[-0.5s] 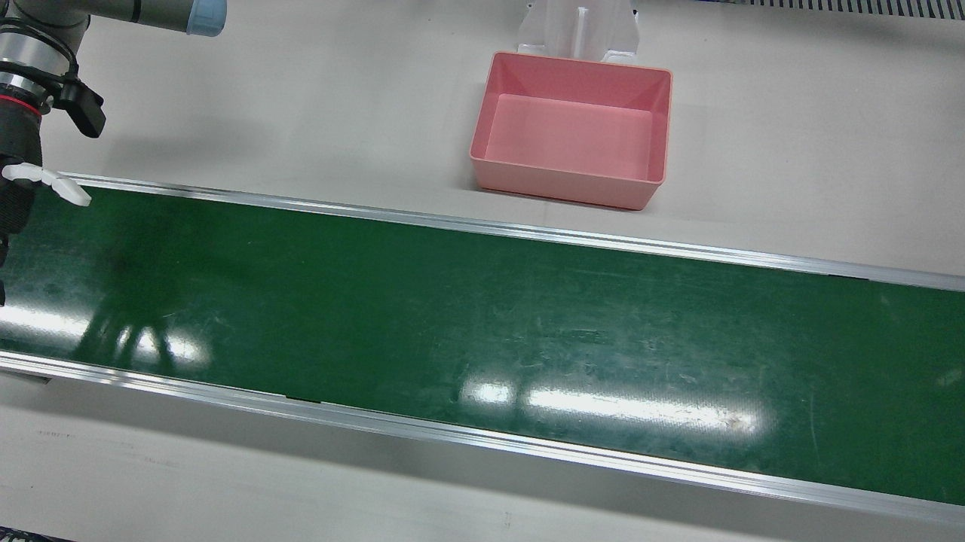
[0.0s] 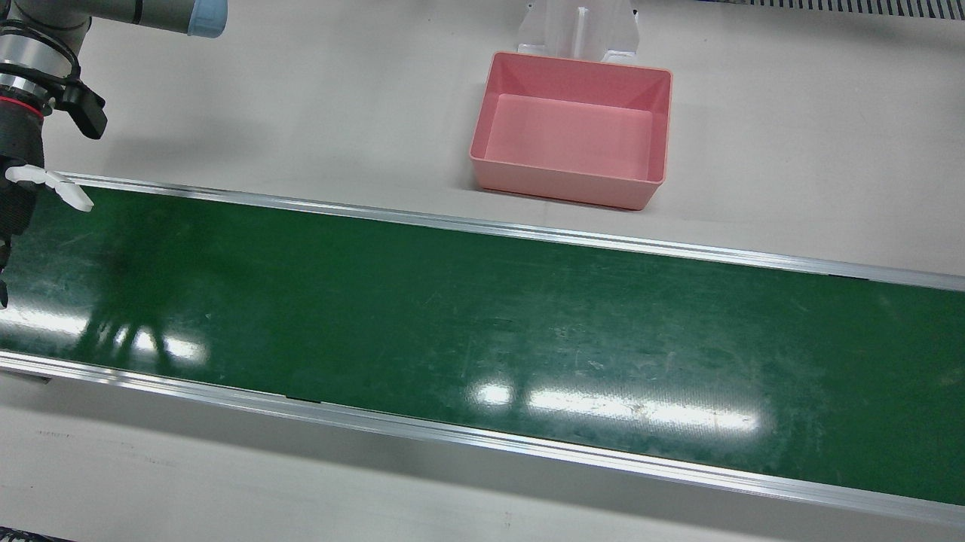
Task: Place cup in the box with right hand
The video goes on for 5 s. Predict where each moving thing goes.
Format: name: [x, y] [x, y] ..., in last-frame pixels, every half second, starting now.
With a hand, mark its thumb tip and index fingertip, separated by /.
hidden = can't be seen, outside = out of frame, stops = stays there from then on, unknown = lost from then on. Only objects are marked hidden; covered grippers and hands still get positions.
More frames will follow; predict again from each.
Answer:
blue plastic cup: hidden hidden hidden [916, 367] [810, 351] [709, 336] [607, 322] [505, 308] [407, 295] [320, 283] [234, 271]
five-fingered robot hand: [92, 208]/[0, 297] [100, 204]/[0, 296] [108, 201]/[0, 295] [115, 199]/[3, 298] [123, 199]/[14, 307] [140, 205]/[44, 311] [149, 210]/[63, 313] [152, 214]/[75, 315] [160, 231]/[91, 322] [179, 226]/[113, 323] [199, 221]/[135, 323]

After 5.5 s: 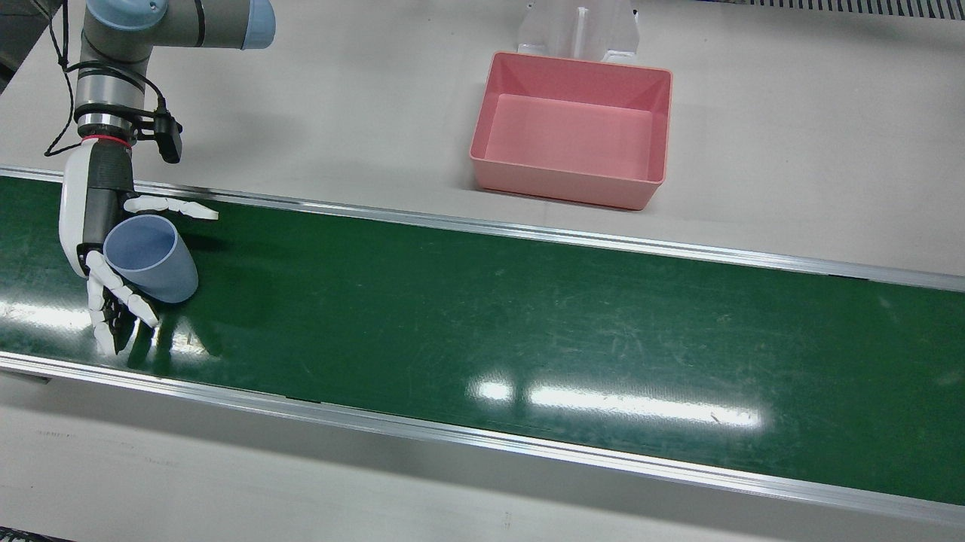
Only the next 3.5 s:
blue plastic cup: [152, 259] [160, 213] [167, 166] [281, 99] [424, 53] [472, 77] [520, 101] [547, 114]
five-fingered robot hand: [217, 215]/[155, 324] [220, 189]/[179, 269] [223, 163]/[204, 214] [312, 95]/[326, 138] [427, 29]/[469, 78] [471, 27]/[506, 78] [515, 25]/[544, 77] [540, 24]/[565, 77]

